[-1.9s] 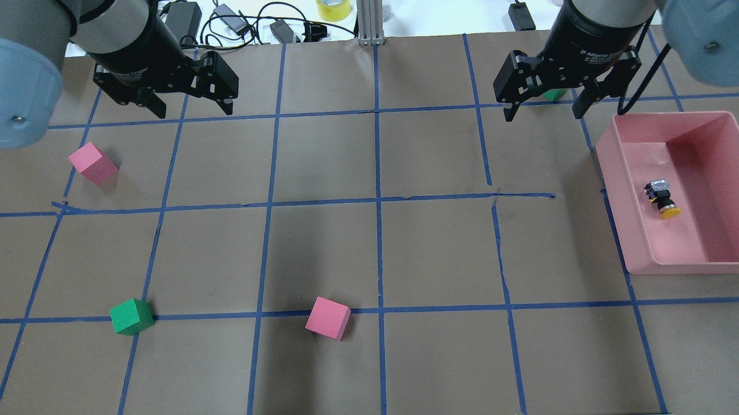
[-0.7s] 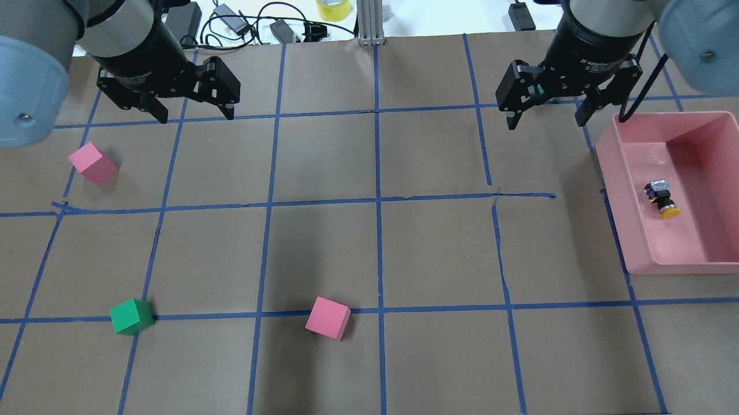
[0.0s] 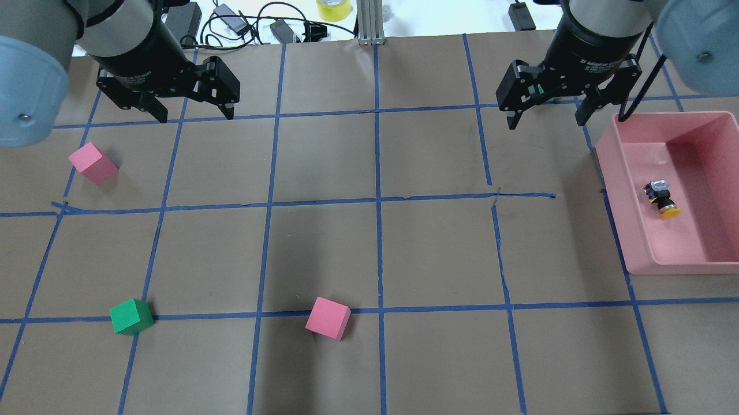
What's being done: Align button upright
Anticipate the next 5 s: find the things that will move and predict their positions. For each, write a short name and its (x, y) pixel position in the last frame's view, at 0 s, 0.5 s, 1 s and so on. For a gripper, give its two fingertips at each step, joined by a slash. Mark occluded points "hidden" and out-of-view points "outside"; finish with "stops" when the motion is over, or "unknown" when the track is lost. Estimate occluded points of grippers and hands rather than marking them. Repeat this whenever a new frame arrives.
yellow-capped push button: (662, 198) (662, 198) (662, 198) (662, 198) (662, 198) (662, 198) (662, 198) (674, 194) (663, 180) (597, 144) (530, 113)
robot's right gripper: (512, 123)/(575, 120) (547, 115)/(610, 114) (636, 129)/(694, 128) (662, 153)/(714, 154) (657, 175)/(706, 176) (650, 187)/(696, 188) (643, 198)/(686, 199) (654, 202)/(674, 203) (676, 186)/(696, 186) (657, 124)/(680, 122) (514, 116)/(533, 114)

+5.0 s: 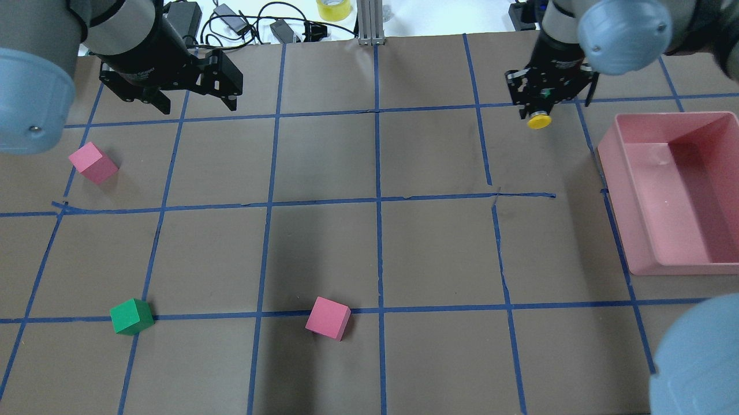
yellow-capped push button: (538, 111) (456, 132) (411, 146) (389, 157) (369, 166) stops
robot's left gripper: (170, 109)/(231, 105) (170, 109)/(231, 105) (170, 109)/(231, 105) (170, 110)/(231, 106) (175, 118)/(234, 114) (179, 126)/(238, 120) (212, 140)/(270, 132) (265, 162)/(318, 156) (299, 192)/(348, 187) (310, 189)/(358, 184) (313, 189)/(361, 186)
robot's right gripper: (527, 114)/(546, 112) (420, 140)/(437, 140) (382, 161)/(397, 162) (362, 168)/(378, 169) (353, 163)/(387, 165) (375, 146)/(417, 143) (435, 125)/(481, 119) (479, 111)/(535, 107) (484, 111)/(541, 107) (491, 118)/(550, 115) (495, 128)/(555, 124)

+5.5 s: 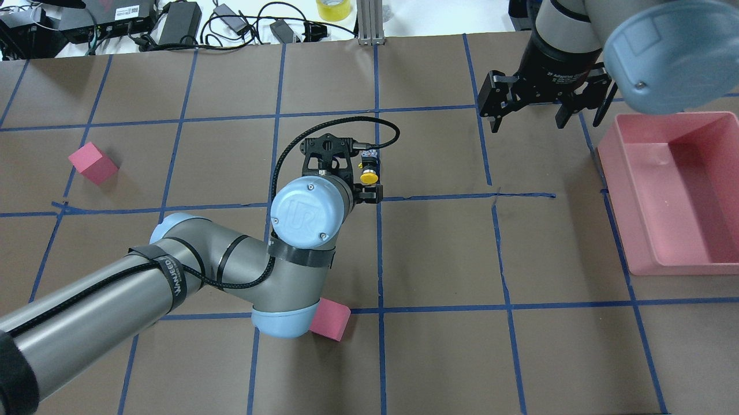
yellow-capped push button: (369, 166) (369, 166) (369, 166) hidden hidden hidden hidden hidden hidden (371, 167) (383, 178)
robot's left gripper: (320, 189)/(366, 188) (334, 180)/(376, 178) (342, 172)/(379, 171) (346, 171)/(382, 169) (350, 172)/(382, 171) (357, 169)/(377, 170) (359, 163)/(376, 164) (358, 150)/(376, 151) (356, 156)/(375, 157) (369, 178)/(388, 173) (382, 189)/(394, 174)

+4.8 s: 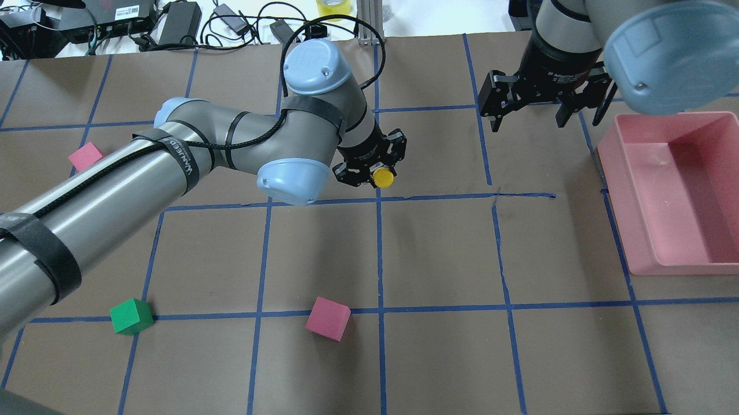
yellow-capped push button: (380, 175) (389, 184) (386, 186) (381, 188) stops
robot's left gripper: (378, 184)/(392, 171) (387, 194)/(396, 178) (384, 187)/(390, 170) (382, 196)/(388, 179) (374, 204)/(389, 168) (344, 177)/(365, 138) (277, 172)/(318, 151) (217, 136)/(271, 134) (198, 115)/(260, 114) (200, 104)/(261, 106) (194, 110)/(256, 115)

